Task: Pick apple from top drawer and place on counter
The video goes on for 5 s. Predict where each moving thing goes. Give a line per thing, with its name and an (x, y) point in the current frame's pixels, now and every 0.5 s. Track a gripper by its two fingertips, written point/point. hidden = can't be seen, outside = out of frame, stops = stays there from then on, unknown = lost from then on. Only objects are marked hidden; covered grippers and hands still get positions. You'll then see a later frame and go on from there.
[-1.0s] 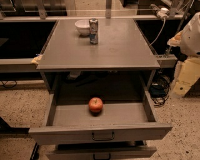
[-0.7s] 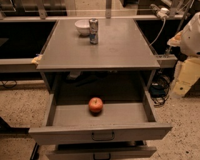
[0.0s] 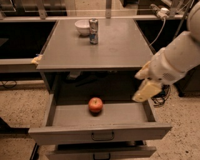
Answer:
gripper with yellow fingers: (134, 99)/(136, 76) (123, 92)/(122, 83) (119, 90)/(117, 86) (117, 94)/(115, 90) (112, 95)/(110, 92) (105, 97)/(104, 93) (96, 104)/(99, 90) (91, 108)/(94, 90) (88, 111)/(90, 92) (90, 113)/(89, 90) (92, 115)/(90, 88)

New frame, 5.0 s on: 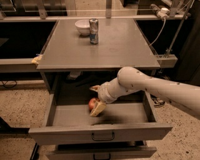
red apple: (96, 105) (96, 105) (96, 105) (96, 106) (97, 105) (100, 97) (104, 85) (104, 74) (97, 66) (94, 59) (93, 56)
gripper with yellow fingers: (92, 115)/(90, 88) (93, 118)/(91, 91) (93, 116)/(91, 95) (94, 115)/(92, 98) (95, 115)/(93, 98) (98, 107)/(96, 89) (101, 97)/(99, 76) (101, 86)/(98, 65) (95, 77)/(92, 58) (92, 68)/(89, 51) (92, 66)/(89, 48)

